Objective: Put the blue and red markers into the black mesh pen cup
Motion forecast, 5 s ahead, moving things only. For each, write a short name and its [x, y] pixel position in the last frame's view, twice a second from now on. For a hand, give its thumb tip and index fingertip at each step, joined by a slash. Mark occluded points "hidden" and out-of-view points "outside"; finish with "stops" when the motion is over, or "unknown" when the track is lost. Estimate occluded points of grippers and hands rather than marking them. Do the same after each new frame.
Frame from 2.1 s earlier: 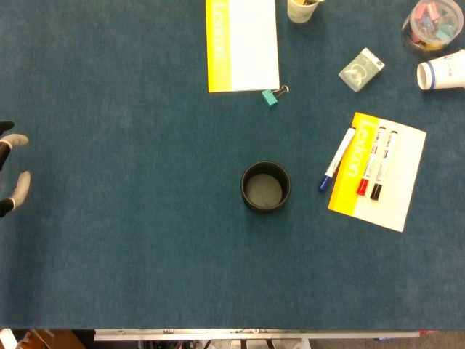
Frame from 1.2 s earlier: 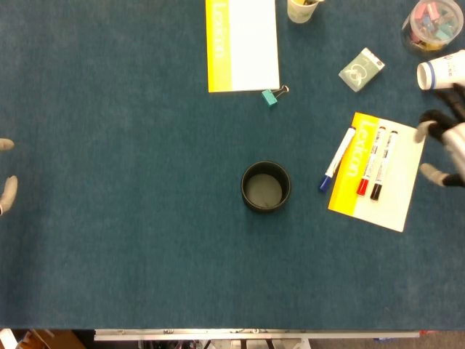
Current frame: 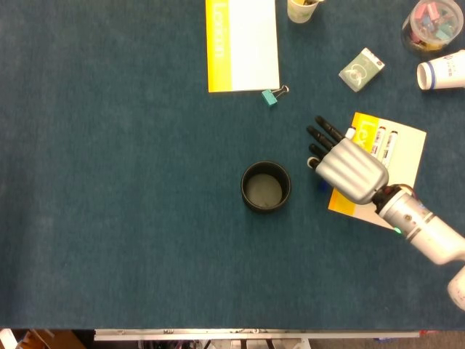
blue-capped marker: [337, 159] [337, 159] [337, 159] [337, 159] [334, 157] [327, 154] [303, 157] [278, 177] [276, 187] [279, 184] [258, 180]
right robot hand: [336, 180]/[318, 169] [335, 181]/[319, 172] [339, 181]/[325, 174] [333, 179]/[323, 172] [330, 176]/[321, 169] [324, 172]/[319, 164] [307, 172]/[303, 161] [290, 188]/[283, 176] [287, 196]/[280, 185] [292, 192]/[282, 175] [305, 187]/[283, 148]

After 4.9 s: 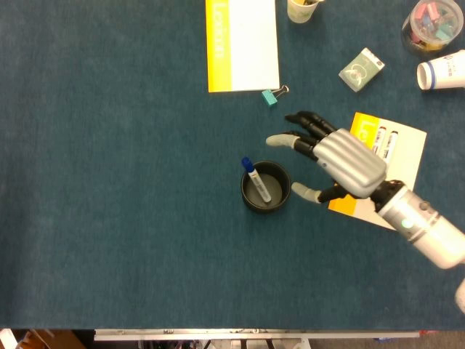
red-capped marker: [371, 161] [371, 161] [371, 161] [371, 161] [371, 161] [371, 161] [371, 161] [363, 159] [358, 157] [368, 161] [353, 160]
black-capped marker: [384, 166] [384, 166] [384, 166] [384, 166] [385, 166] [386, 166] [386, 166] [386, 166] [401, 170] [450, 185] [464, 189]
left robot hand: outside [1, 184]/[0, 151] [11, 182]/[11, 151] [5, 184]/[5, 152] [0, 187]/[0, 154] outside outside outside outside outside outside
right robot hand: [293, 186]/[267, 141] [356, 190]/[346, 177] [405, 189]/[393, 178] [387, 187]/[374, 176] [373, 186]/[360, 173] [372, 186]/[357, 174] [371, 186]/[357, 176] [369, 185]/[352, 177] [362, 183]/[344, 177] [357, 183]/[348, 177] [347, 179]/[339, 170]

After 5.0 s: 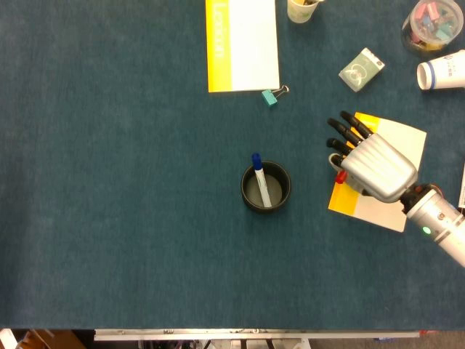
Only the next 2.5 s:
red-capped marker: [353, 160] [312, 176] [276, 194] [272, 195] [269, 195] [264, 196]
right robot hand: [347, 179]/[339, 170] [313, 187]/[310, 177] [283, 208]/[278, 196] [275, 209]/[270, 197] [279, 205]/[266, 178] [286, 201]/[262, 149]

